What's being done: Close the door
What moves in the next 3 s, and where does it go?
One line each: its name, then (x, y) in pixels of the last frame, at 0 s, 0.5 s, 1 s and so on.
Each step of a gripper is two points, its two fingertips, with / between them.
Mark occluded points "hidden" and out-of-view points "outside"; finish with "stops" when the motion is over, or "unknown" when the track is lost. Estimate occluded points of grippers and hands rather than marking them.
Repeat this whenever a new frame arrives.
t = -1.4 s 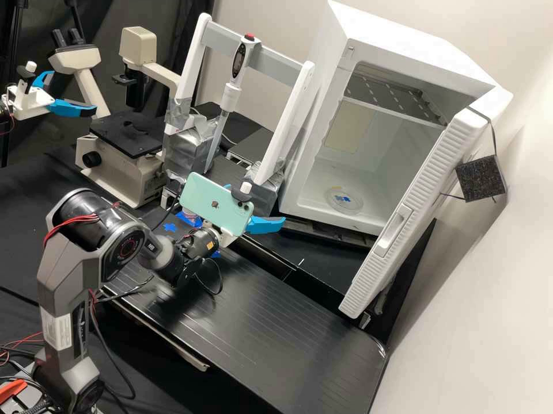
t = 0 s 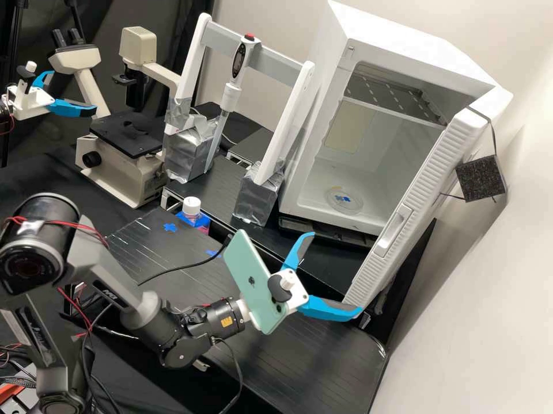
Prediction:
white incubator door: (427, 198) (427, 198) (426, 198) (421, 195) (414, 188) (401, 173) (388, 158)
robot's right gripper: (354, 312)/(300, 228) (393, 331)/(345, 245) (394, 309)/(341, 232) (373, 295)/(315, 222) (356, 272)/(296, 203) (328, 228)/(255, 173) (314, 197)/(236, 153)

